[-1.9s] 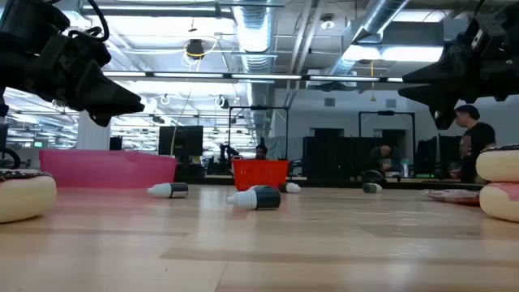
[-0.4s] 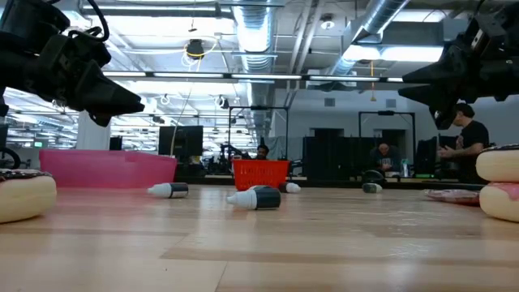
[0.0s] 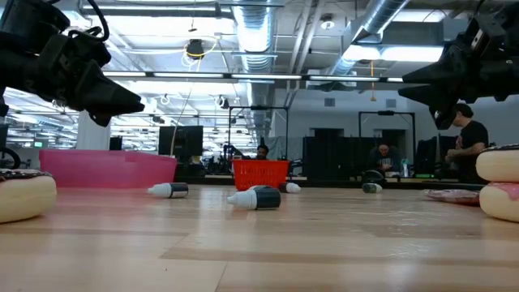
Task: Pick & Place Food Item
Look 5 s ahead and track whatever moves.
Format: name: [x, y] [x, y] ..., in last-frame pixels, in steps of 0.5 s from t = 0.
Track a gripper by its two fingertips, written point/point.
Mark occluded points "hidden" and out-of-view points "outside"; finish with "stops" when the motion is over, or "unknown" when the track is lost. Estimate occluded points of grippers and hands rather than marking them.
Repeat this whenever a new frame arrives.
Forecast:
robot's left gripper: [144, 110]/[140, 103] [154, 76]/[152, 63] [155, 77]/[155, 64] [158, 54]/[157, 41] [174, 67]/[175, 55] [189, 16]/[189, 4] [223, 39]/[224, 24] [218, 19]/[218, 5] [215, 13]/outside [215, 13]/outside [214, 24]/[215, 11]
robot's right gripper: [402, 81]/[398, 93] [402, 81]/[398, 93] [399, 83]/[396, 94] [395, 65]/[394, 79] [397, 53]/[394, 67] [392, 38]/[393, 52] [453, 52]/[459, 63] [446, 98]/[446, 109] [386, 152]/[386, 151] [408, 169]/[422, 163] [420, 183]/[442, 176]

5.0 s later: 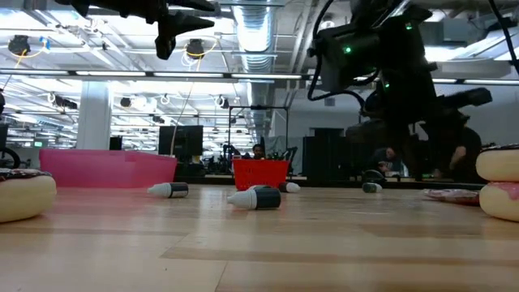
red snack packet: [459, 197] [459, 197] [464, 191] [435, 168] [384, 91] hidden hidden hidden hidden hidden hidden
robot's left gripper: [214, 24]/[215, 11] [215, 26]/[215, 14] [215, 26]/[216, 14] [215, 27]/[216, 15] [215, 28]/[216, 15] [222, 9]/outside outside outside outside outside outside
robot's right gripper: [420, 183]/[442, 176] [451, 205]/[471, 192] [465, 195]/[479, 184] [426, 161]/[427, 161] [372, 68]/[372, 68] outside outside outside outside stops

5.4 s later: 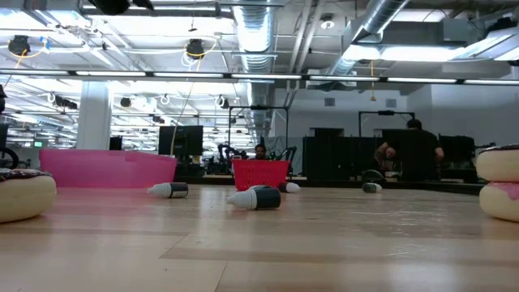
red snack packet: hidden [193, 1] [152, 86] [144, 104] [135, 122] [124, 139] [117, 151] [121, 148] hidden hidden hidden
robot's left gripper: outside outside [148, 72]/[149, 72] [107, 87]/[107, 87] [144, 114]/[144, 115] [131, 143]/[131, 143] [124, 136]/[122, 147] [114, 106]/[117, 120] [133, 102]/[143, 96] [92, 68]/[79, 34] outside

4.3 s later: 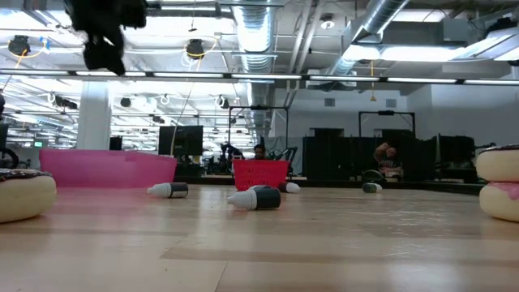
chocolate-frosted toy donut: [13, 195] [13, 195] [13, 195] [13, 195] [13, 195] [13, 195] [14, 196] [14, 196] [15, 196] [17, 196] [27, 184]
robot's left gripper: [122, 74]/[120, 46] [27, 52]/outside [49, 69]/outside [60, 120]/outside [51, 167]/outside [66, 166]/outside [79, 181]/[1, 188] [58, 179]/outside [63, 191]/outside [52, 192]/outside [36, 193]/[8, 196]

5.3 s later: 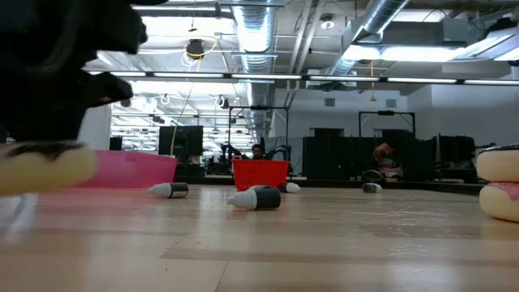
chocolate-frosted toy donut: [41, 168] [140, 144] [240, 120] [254, 142] [258, 160] [256, 166] [255, 163] [253, 159] [253, 157] [253, 155] [254, 164]
robot's left gripper: [68, 166]/[54, 166] [178, 147]/[177, 147] [241, 117]/[241, 118] [257, 143]/[257, 144] [264, 154]/[264, 157] [259, 159]/[258, 164] [259, 155]/[259, 161] [255, 148]/[255, 153] [254, 149]/[255, 153] [253, 141]/[254, 144] [249, 141]/[251, 146]

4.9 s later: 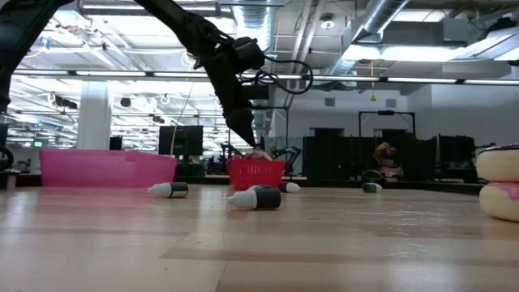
robot's left gripper: [251, 140]/[253, 144] [247, 142]/[248, 147] [253, 141]/[253, 145] [244, 121]/[242, 121] [248, 131]/[247, 137] [258, 143]/[257, 151] [257, 146]/[255, 152] [259, 138]/[260, 141] [263, 141]/[263, 141] [264, 149]/[264, 149] [258, 158]/[258, 157]

